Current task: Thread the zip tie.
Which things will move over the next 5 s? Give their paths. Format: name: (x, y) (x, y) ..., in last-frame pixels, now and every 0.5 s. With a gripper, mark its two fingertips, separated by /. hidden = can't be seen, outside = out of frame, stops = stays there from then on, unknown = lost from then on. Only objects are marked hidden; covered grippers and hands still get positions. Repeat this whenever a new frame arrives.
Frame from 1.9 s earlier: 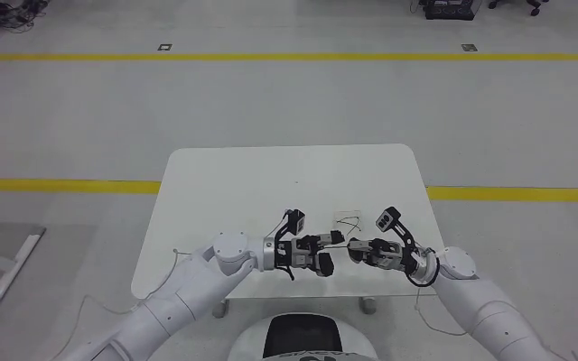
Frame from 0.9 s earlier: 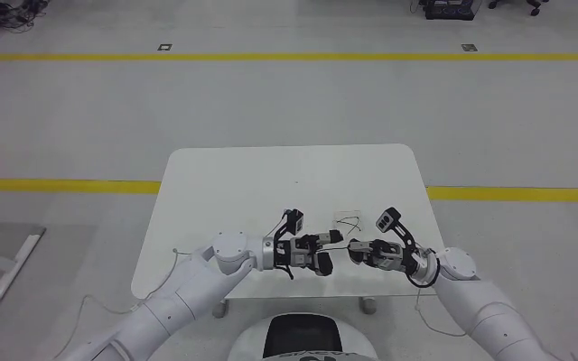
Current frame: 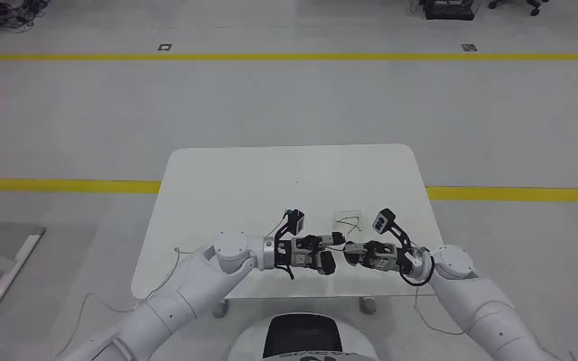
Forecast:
black zip tie: (331, 248) (330, 250) (328, 251) (327, 252) (327, 253) (327, 253) (327, 254) (325, 254) (319, 249) (307, 239) (294, 229)
robot's left gripper: (331, 265)/(340, 236) (336, 261)/(342, 242) (337, 258)/(341, 247) (338, 255)/(340, 250) (339, 253)/(339, 252) (338, 253)/(340, 250) (339, 253)/(339, 252) (336, 251)/(336, 251) (333, 249)/(333, 249) (308, 224)/(308, 224) (305, 225)/(305, 225)
robot's right gripper: (343, 248)/(343, 249) (342, 248)/(342, 249) (341, 249)/(341, 250) (339, 252)/(339, 252) (339, 252)/(339, 252) (340, 252)/(340, 252) (340, 252)/(340, 253) (354, 230)/(343, 252) (362, 224)/(345, 253) (361, 222)/(346, 250) (350, 207)/(357, 231)

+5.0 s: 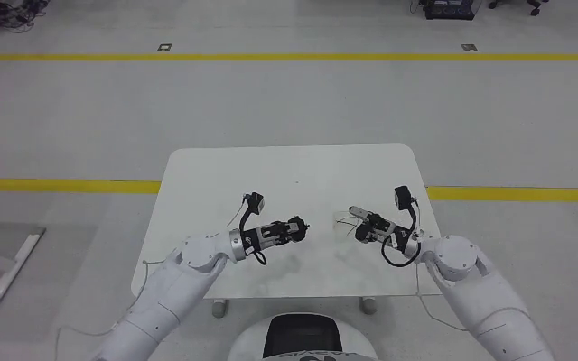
robot's right gripper: (350, 207)/(357, 231) (336, 202)/(364, 222) (333, 207)/(364, 224) (329, 206)/(368, 213) (332, 208)/(372, 217) (324, 213)/(365, 217) (329, 213)/(371, 223) (325, 216)/(366, 225) (324, 217)/(365, 228) (326, 217)/(366, 229) (331, 214)/(360, 223)

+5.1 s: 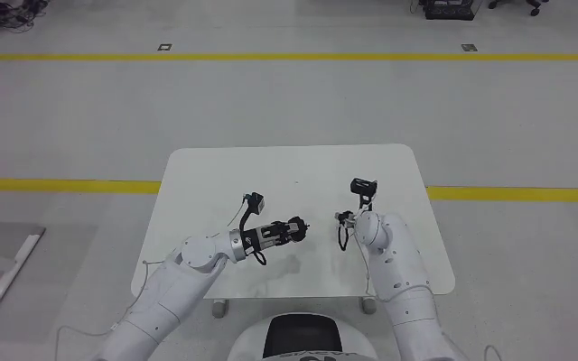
robot's right gripper: (332, 214)/(363, 223) (340, 220)/(363, 224) (339, 223)/(360, 228) (338, 223)/(358, 228) (341, 223)/(362, 228) (342, 225)/(361, 229) (347, 225)/(357, 228) (352, 226)/(353, 226) (350, 226)/(355, 227) (344, 224)/(358, 227) (351, 226)/(352, 226)

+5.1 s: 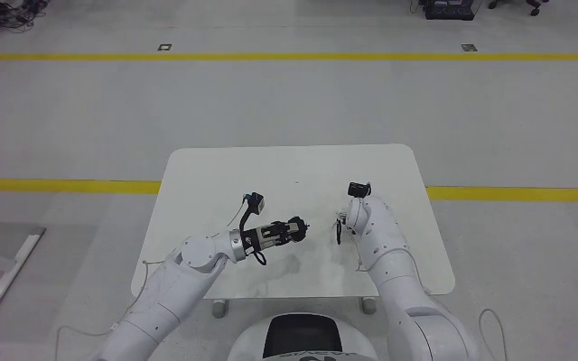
black zip tie: hidden hidden (359, 224) (359, 223) (349, 222) (336, 225) (333, 222) (342, 209) (344, 201) (338, 199) (335, 201)
robot's right gripper: (352, 226)/(352, 226) (354, 226)/(354, 226) (358, 224)/(358, 224) (357, 221)/(357, 221) (345, 220)/(345, 220) (333, 223)/(333, 223) (331, 221)/(331, 221) (337, 207)/(337, 207) (345, 197)/(345, 197) (336, 198)/(336, 198) (335, 196)/(335, 196)

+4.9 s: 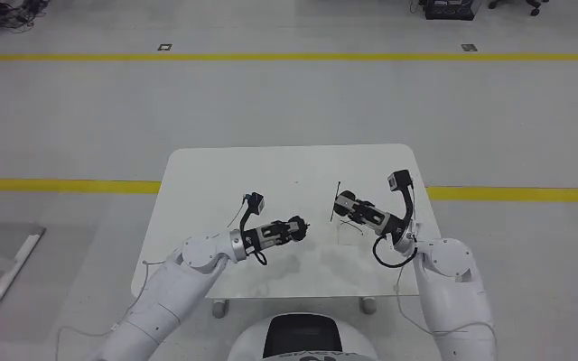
black zip tie: (335, 201) (332, 198) (328, 199) (325, 195) (320, 195) stops
robot's left gripper: (305, 224)/(305, 224) (307, 215)/(307, 215) stops
robot's right gripper: (335, 198)/(335, 198) (332, 194)/(332, 194) (328, 195)/(328, 196) (323, 191)/(323, 191) (321, 190)/(321, 190) (318, 191)/(318, 191) (318, 190)/(318, 190) (317, 192)/(317, 192) stops

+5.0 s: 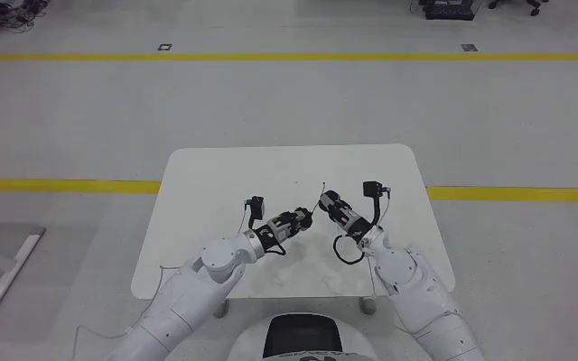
black zip tie: (300, 219) (300, 219) (300, 219) (300, 220) (300, 220) (299, 218) (296, 215) (290, 212) (296, 216) (310, 219) (310, 217)
black zip tie: (319, 199) (316, 202) (314, 204) (313, 207) (312, 208) (313, 208) (309, 204) (301, 200) (308, 205) (322, 209) (322, 206)
robot's left gripper: (308, 213)/(308, 212) (309, 213)/(309, 213) (308, 213)/(308, 213) (309, 214)/(309, 214) (309, 214)/(309, 214) (307, 212)/(307, 212) (305, 209)/(305, 209) (296, 202)/(296, 202) (301, 207)/(301, 207) (321, 213)/(321, 213) (317, 209)/(317, 208)
robot's right gripper: (320, 195)/(320, 195) (317, 197)/(317, 197) (314, 200)/(314, 200) (313, 203)/(314, 202) (312, 203)/(312, 203) (313, 202)/(318, 202) (317, 203)/(336, 204) (344, 200)/(342, 215) (352, 206)/(337, 227) (350, 192)/(326, 229) (349, 189)/(324, 227)

